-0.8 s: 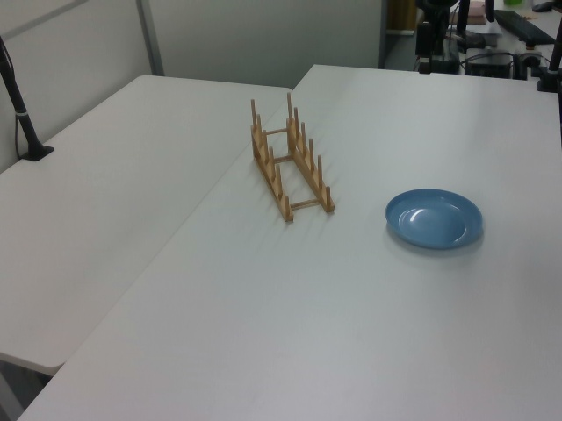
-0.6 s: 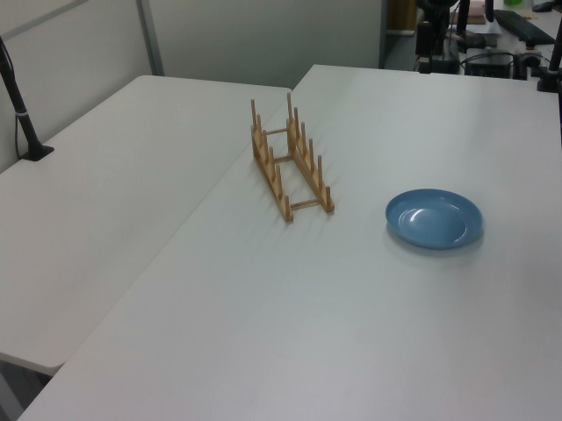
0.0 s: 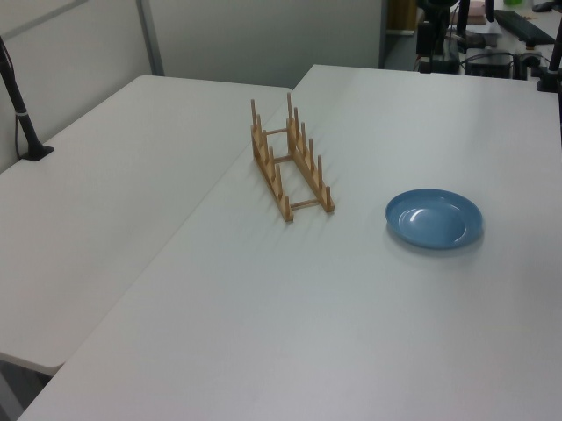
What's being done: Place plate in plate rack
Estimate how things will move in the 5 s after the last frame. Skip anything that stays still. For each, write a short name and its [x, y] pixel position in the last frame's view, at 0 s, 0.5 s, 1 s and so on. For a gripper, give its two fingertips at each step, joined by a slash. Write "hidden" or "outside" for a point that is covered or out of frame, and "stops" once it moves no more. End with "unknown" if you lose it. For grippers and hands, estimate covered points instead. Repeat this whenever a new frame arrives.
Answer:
blue plate: [434, 218] [434, 218] [434, 218] [434, 218] [442, 217] [419, 191] [372, 143] [318, 92] [288, 73] [282, 91] [286, 107]
gripper: [436, 55]/[425, 72] [423, 82]/[428, 100] [424, 155]/[435, 169] [429, 184]/[435, 191] [430, 191]/[433, 195] [412, 175]/[413, 176] [381, 109]/[381, 110] [338, 58]/[337, 59] [319, 45]/[318, 46] [313, 61]/[312, 62] [312, 74]/[311, 75]

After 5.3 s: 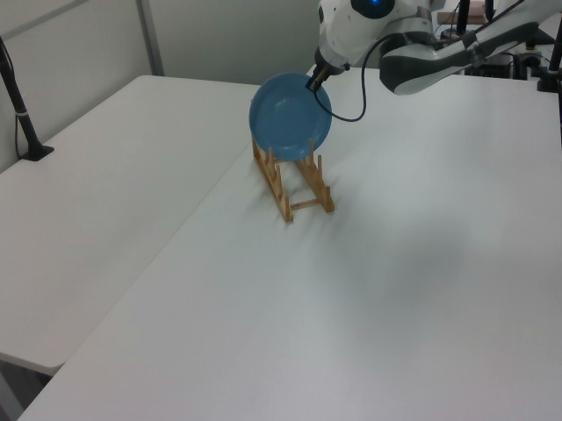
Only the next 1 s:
gripper: [315, 82]/[313, 84] [323, 72]/[307, 93] [318, 73]/[293, 93]

